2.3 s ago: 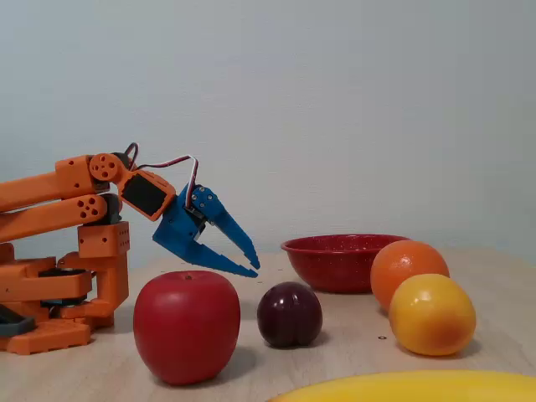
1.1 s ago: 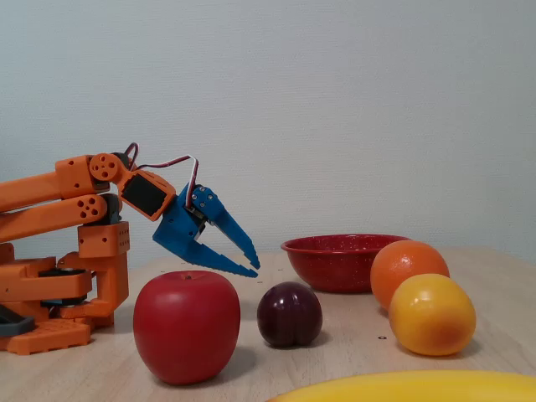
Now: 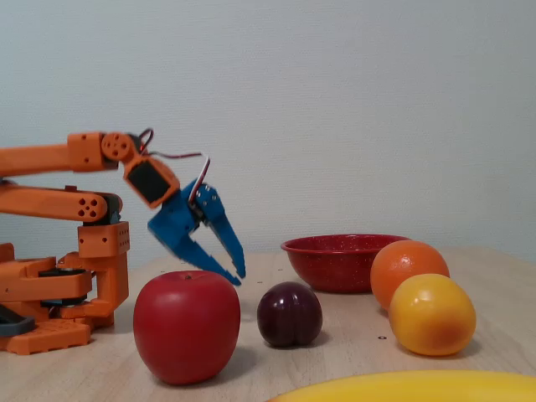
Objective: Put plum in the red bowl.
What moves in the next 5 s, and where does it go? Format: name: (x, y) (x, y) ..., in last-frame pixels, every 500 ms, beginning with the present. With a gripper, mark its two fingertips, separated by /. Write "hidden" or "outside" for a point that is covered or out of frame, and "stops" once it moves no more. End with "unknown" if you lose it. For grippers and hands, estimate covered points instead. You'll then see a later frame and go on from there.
gripper: (240, 287)/(240, 287) (255, 227)/(255, 227) (257, 220)/(257, 220) (269, 242)/(270, 242) (235, 256)/(307, 254) (231, 276)/(315, 283) (238, 301)/(326, 306) (230, 307)/(320, 317) (230, 314)/(322, 324) (235, 322)/(325, 331) (240, 328)/(331, 335)

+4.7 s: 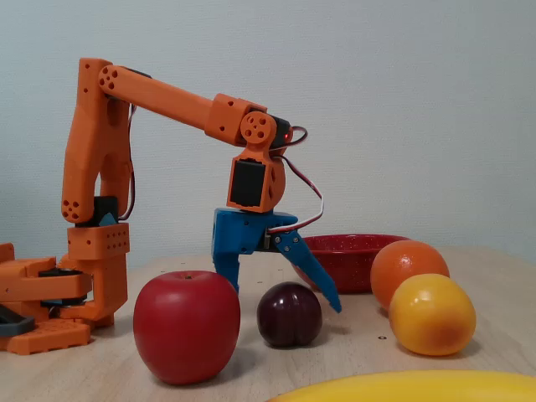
dark purple plum: (290, 315) (290, 315) (290, 315) (283, 315) (277, 316) (277, 316) (279, 309) (289, 269) (298, 216) (308, 190) (319, 182)
gripper: (239, 323)/(330, 330) (241, 329)/(332, 336) (243, 333)/(332, 339) (243, 339)/(320, 344) (243, 341)/(308, 346) (243, 341)/(308, 346) (250, 340)/(315, 342) (255, 293)/(320, 293) (260, 258)/(324, 253) (292, 209)/(346, 194) (301, 186)/(333, 163)

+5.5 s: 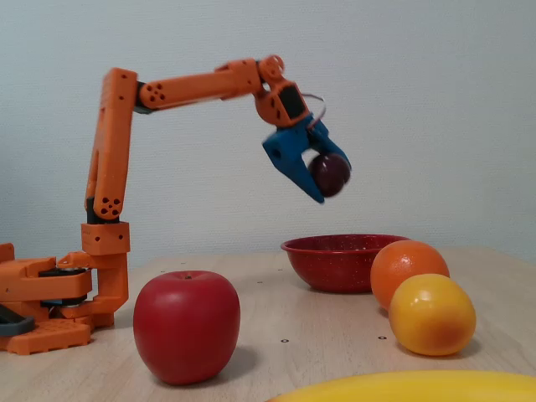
dark purple plum: (329, 175) (353, 206) (350, 228) (347, 250) (348, 262) stops
gripper: (323, 202)/(350, 178) (345, 231)/(371, 208) (345, 256)/(372, 236) (334, 276)/(361, 261) (330, 277)/(361, 261) (328, 253)/(361, 238) (330, 212)/(362, 194) (324, 182)/(331, 178) (309, 175)/(309, 175) (292, 204)/(292, 204) (267, 245)/(267, 245)

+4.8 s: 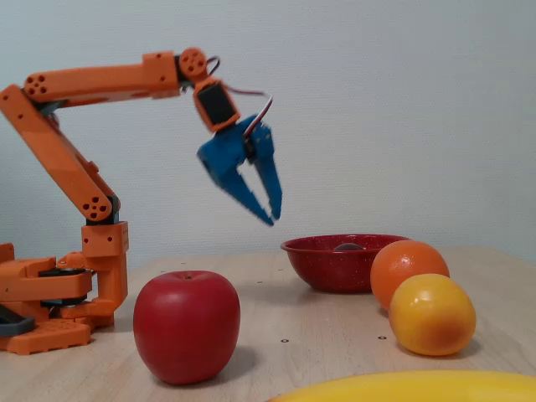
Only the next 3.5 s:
gripper: (275, 224)/(275, 224) (251, 276)/(251, 276) (238, 307)/(238, 307) (244, 313)/(244, 313) stops

